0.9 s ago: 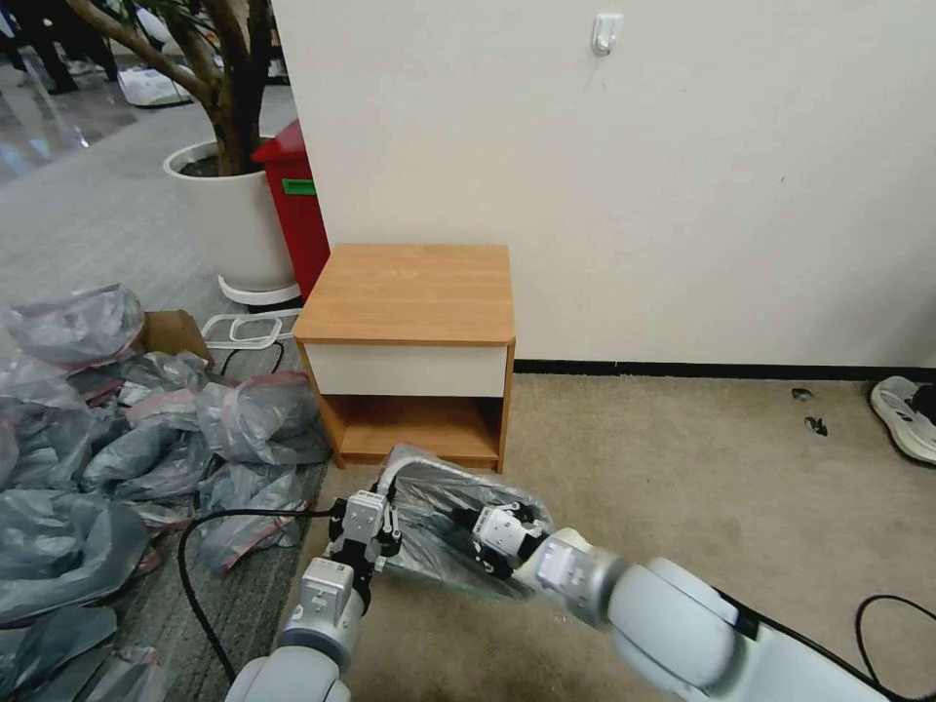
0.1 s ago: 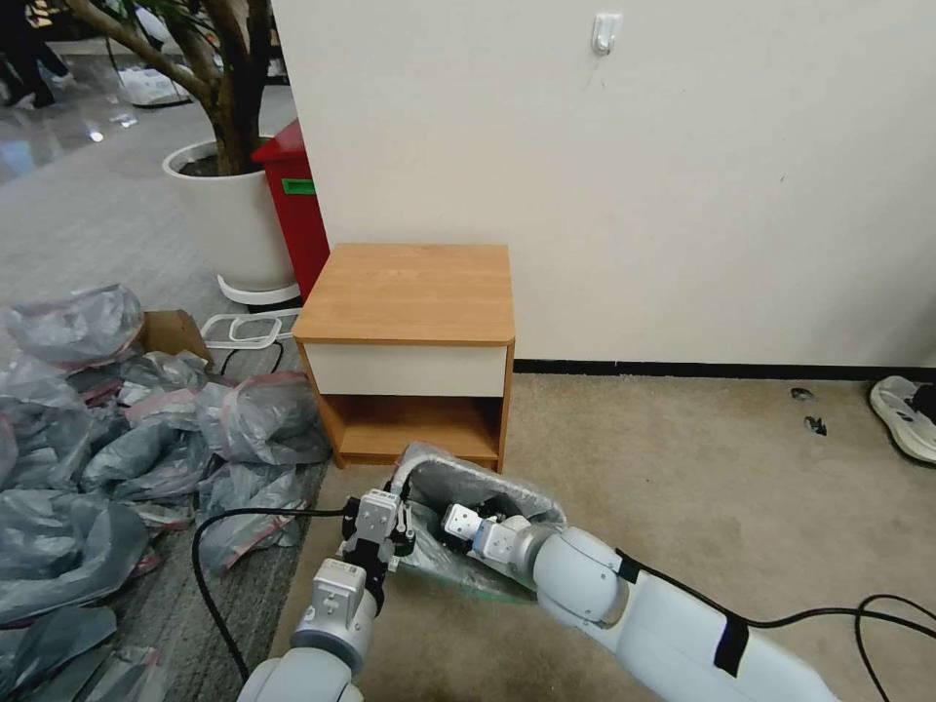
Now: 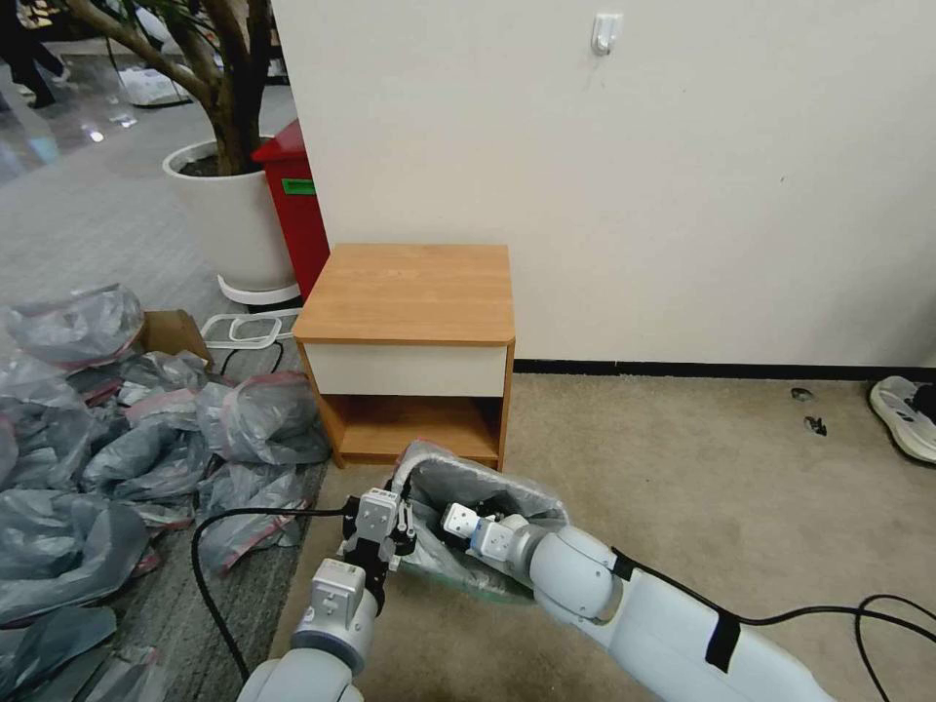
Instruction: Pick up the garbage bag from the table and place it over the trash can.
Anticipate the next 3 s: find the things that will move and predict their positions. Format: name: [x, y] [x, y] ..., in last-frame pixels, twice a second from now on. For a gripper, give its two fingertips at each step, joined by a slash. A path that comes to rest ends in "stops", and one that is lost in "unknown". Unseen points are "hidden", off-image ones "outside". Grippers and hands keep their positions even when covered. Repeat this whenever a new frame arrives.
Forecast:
gray garbage bag: [474, 522] [467, 526] [480, 540] [474, 560] [465, 560] stops
rectangular trash can: [474, 526] [467, 531] [479, 543] [474, 565] [467, 567] stops
robot's left gripper: [405, 473]/[409, 474] [392, 480]/[395, 481] [399, 508]/[402, 508] [399, 532]/[402, 532] [384, 532]/[405, 530] [358, 503]/[412, 501] [294, 460]/[360, 466]
robot's right gripper: [444, 515]/[444, 515] [452, 503]/[451, 503] [548, 402]/[531, 415] [587, 410]/[534, 434] [590, 412]/[526, 441] [606, 409]/[539, 432] [652, 457]/[583, 466]

